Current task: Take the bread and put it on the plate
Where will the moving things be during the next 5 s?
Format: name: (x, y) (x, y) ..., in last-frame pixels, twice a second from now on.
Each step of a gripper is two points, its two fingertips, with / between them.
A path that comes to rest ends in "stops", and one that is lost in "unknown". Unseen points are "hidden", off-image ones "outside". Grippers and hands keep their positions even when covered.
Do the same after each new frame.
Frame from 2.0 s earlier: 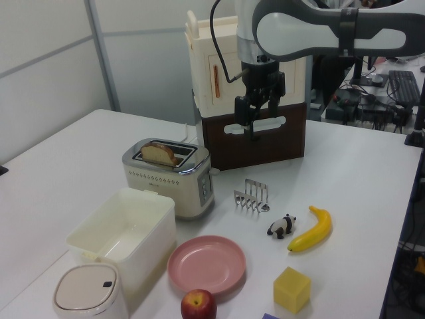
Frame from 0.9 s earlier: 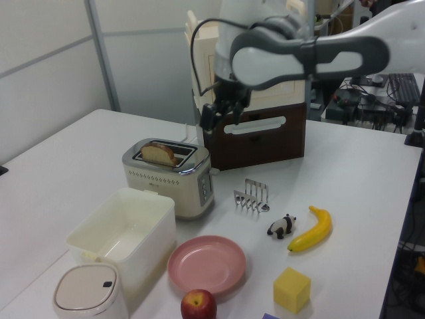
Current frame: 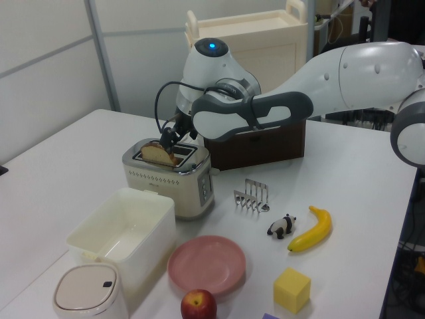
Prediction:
slice of bread: (161, 167) (161, 167) (161, 167) (161, 167) (161, 167) (161, 167) (163, 165) (163, 163) (162, 137) (175, 113) (198, 145)
gripper: (192, 138)/(169, 151) (188, 135)/(167, 150) (182, 125)/(160, 140) (181, 125)/(159, 141) (182, 138)/(161, 154) (182, 145)/(162, 161) (174, 153)/(170, 156) (173, 153)/(171, 154) (172, 127)/(170, 129) (185, 103)/(183, 105) (209, 126)/(207, 128)

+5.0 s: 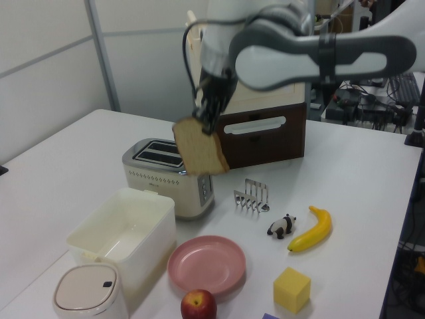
slice of bread: (199, 148) (213, 187) (216, 214) (212, 233) (211, 232) (211, 230) (211, 232) (212, 231) (209, 235) (208, 245) (210, 264)
gripper: (209, 130)/(207, 132) (220, 170)/(218, 172) (220, 195)/(219, 197) (214, 215)/(213, 218) (212, 214)/(211, 217) (211, 213)/(210, 216) (211, 215)/(211, 218) (211, 213)/(211, 216) (213, 200)/(208, 225) (210, 188)/(198, 216) (207, 188)/(193, 216)

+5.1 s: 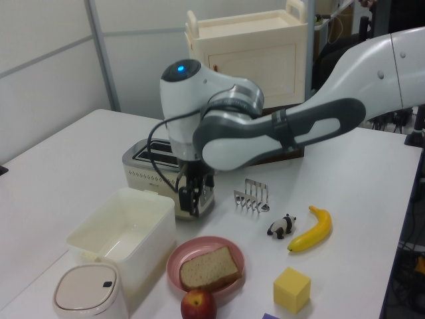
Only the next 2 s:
gripper: (209, 186)/(194, 213) (243, 119)/(220, 137) (266, 101)/(241, 113) (269, 106)/(245, 120) (262, 111)/(239, 125)

